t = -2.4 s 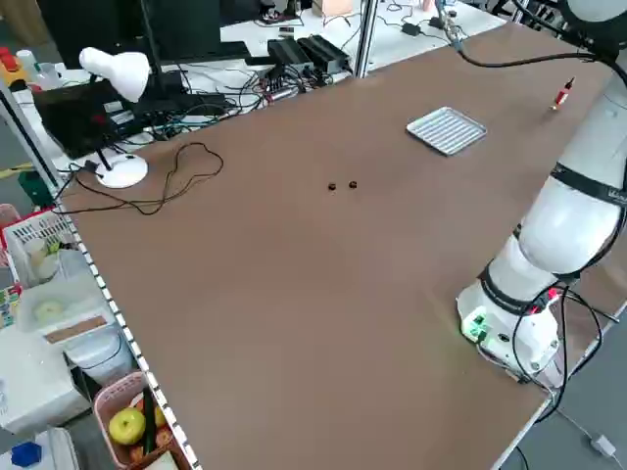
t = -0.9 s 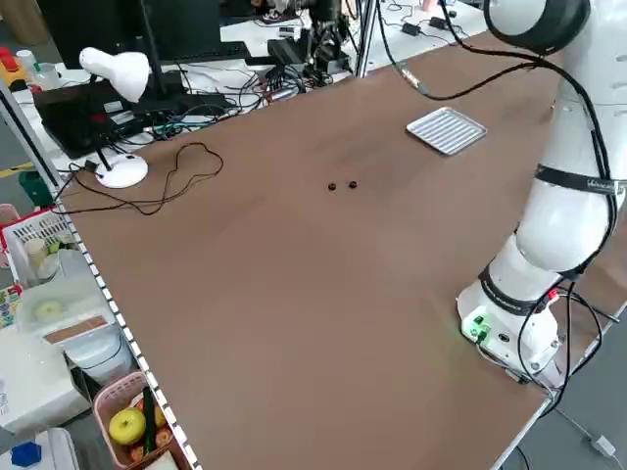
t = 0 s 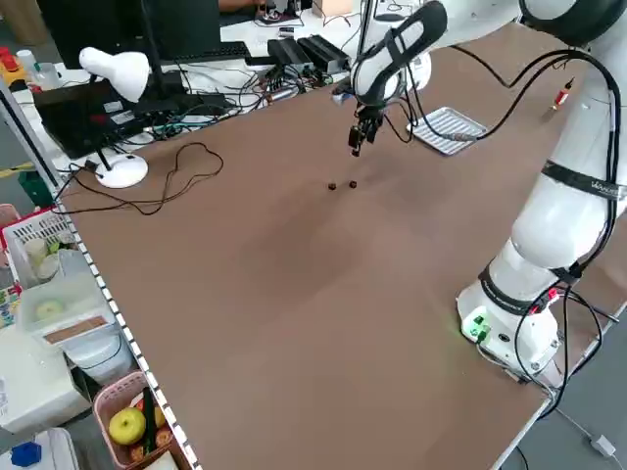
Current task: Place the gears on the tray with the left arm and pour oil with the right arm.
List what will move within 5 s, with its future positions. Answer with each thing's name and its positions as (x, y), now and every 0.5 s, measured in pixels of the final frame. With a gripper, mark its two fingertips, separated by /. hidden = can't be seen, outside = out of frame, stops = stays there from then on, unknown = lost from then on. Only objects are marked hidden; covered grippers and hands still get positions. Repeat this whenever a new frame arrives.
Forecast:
small black gear: (353, 184) (353, 184) (353, 184) (353, 184) (347, 173) (359, 161) (396, 149) (434, 136) (450, 133) stops
left gripper: (353, 153)/(359, 156) (351, 164)/(357, 167) (349, 176)/(355, 178) (347, 187)/(354, 189) (344, 174)/(349, 176) (357, 161)/(362, 163) (395, 149)/(399, 150) (433, 136)/(436, 137) (448, 133)/(451, 134) (429, 129)/(433, 131) (383, 117)/(387, 118)

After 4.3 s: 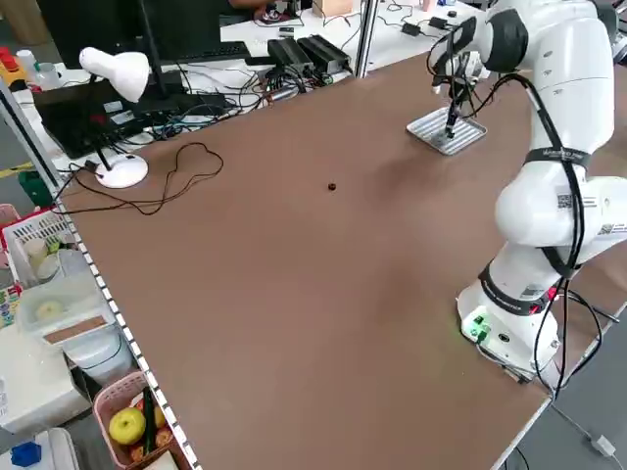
small black gear: (332, 186) (332, 186) (332, 186) (332, 186) (332, 186) (332, 186) (334, 181) (343, 159) (371, 138) (425, 119) (448, 121)
small red oil bottle: hidden hidden hidden hidden hidden hidden hidden hidden (535, 91) (525, 94) (519, 95)
left gripper: (448, 134)/(452, 136) (402, 122)/(405, 124) (368, 135)/(373, 136) (343, 164)/(350, 165) (324, 187)/(332, 189) (327, 188)/(334, 189) (332, 183)/(337, 184) (341, 160)/(346, 161) (369, 138)/(373, 139) (423, 119)/(428, 120) (446, 121)/(451, 122)
right gripper: outside outside outside outside outside outside outside outside (530, 92)/(539, 97) (520, 94)/(529, 99) (514, 96)/(522, 101)

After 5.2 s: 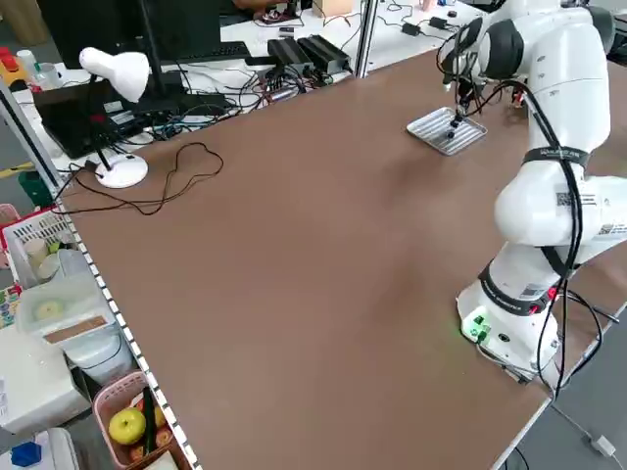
small red oil bottle: (516, 95) (514, 96) (511, 96) (508, 97) (498, 99) (492, 102) (490, 105) (489, 109) (487, 112) (485, 114) (482, 117)
left gripper: (452, 124)/(457, 125) (450, 128)/(455, 129) (424, 98)/(429, 99) (392, 59)/(397, 61) (345, 48)/(351, 50) (323, 41)/(329, 43) outside outside outside outside outside
right gripper: (511, 96)/(520, 101) (509, 97)/(518, 102) (505, 97)/(515, 102) (501, 98)/(511, 103) (493, 101)/(501, 106) (488, 104)/(495, 109) (487, 106)/(493, 112) (488, 109)/(491, 116) (488, 111)/(488, 119) (486, 112)/(486, 121) (484, 114)/(484, 122)

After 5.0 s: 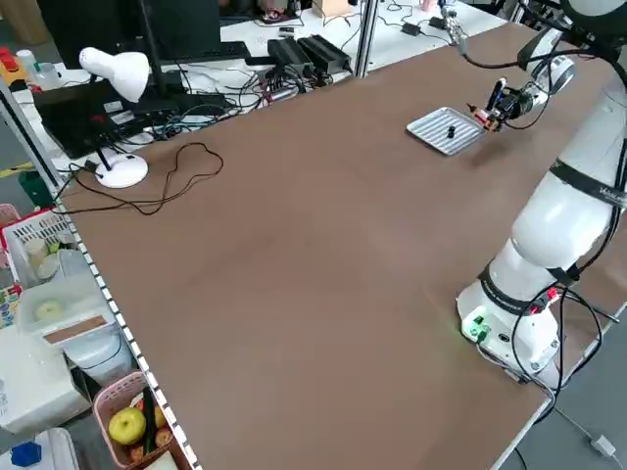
small red oil bottle: (482, 117) (480, 118) (477, 119) (475, 119) (474, 117) (474, 113) (478, 104) (481, 96) (488, 88) (509, 83) (529, 78)
right gripper: (484, 114)/(484, 122) (482, 114)/(483, 123) (480, 115)/(481, 124) (479, 115)/(480, 124) (478, 113)/(479, 121) (477, 109)/(479, 118) (479, 103)/(482, 111) (481, 96)/(485, 104) (487, 90)/(491, 98) (505, 85)/(512, 91) (524, 79)/(533, 85)

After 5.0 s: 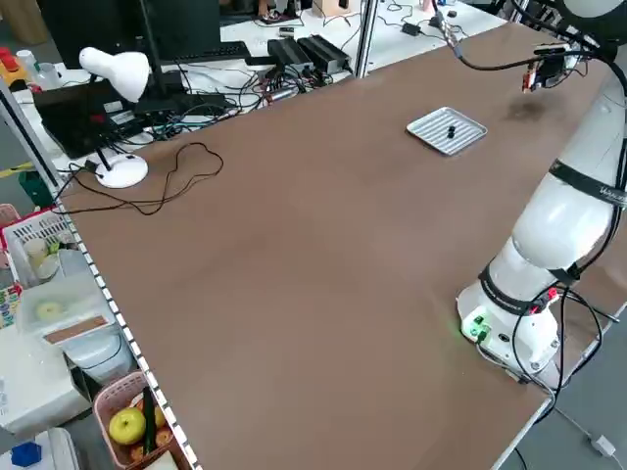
small red oil bottle: (529, 78) (544, 79) (558, 80) (563, 84) (565, 88) (562, 91) stops
right gripper: (524, 79)/(533, 85) (538, 79)/(548, 85) (551, 79)/(561, 86) (557, 83)/(567, 89) (559, 87)/(569, 93) (556, 90)/(566, 96) (554, 91)/(566, 97) (552, 91)/(566, 98) (550, 92)/(567, 100) (547, 92)/(569, 101) (550, 86)/(573, 95)

